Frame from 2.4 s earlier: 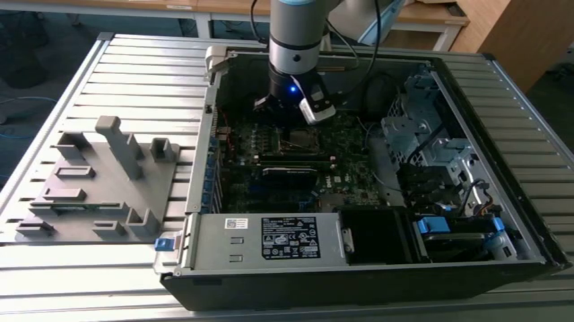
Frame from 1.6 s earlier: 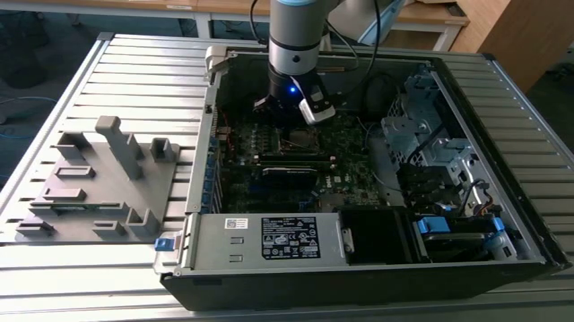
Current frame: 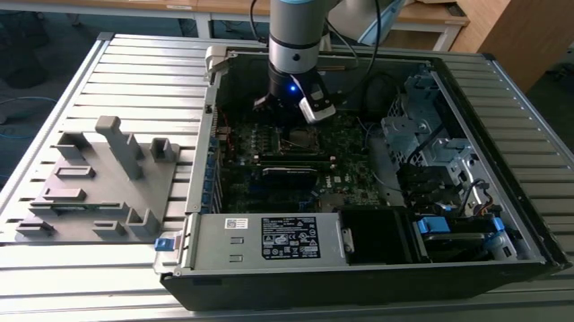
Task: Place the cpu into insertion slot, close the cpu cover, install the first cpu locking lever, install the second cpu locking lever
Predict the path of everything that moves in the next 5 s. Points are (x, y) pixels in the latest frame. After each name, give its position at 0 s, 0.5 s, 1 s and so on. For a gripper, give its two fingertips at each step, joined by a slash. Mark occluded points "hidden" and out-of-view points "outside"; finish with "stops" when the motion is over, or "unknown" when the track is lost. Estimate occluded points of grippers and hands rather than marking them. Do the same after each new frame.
gripper: (287, 138)/(287, 138) (287, 136)/(287, 136) (288, 135)/(287, 135) (290, 136)/(290, 136) (296, 136)/(296, 136) (302, 136)/(302, 136) stops

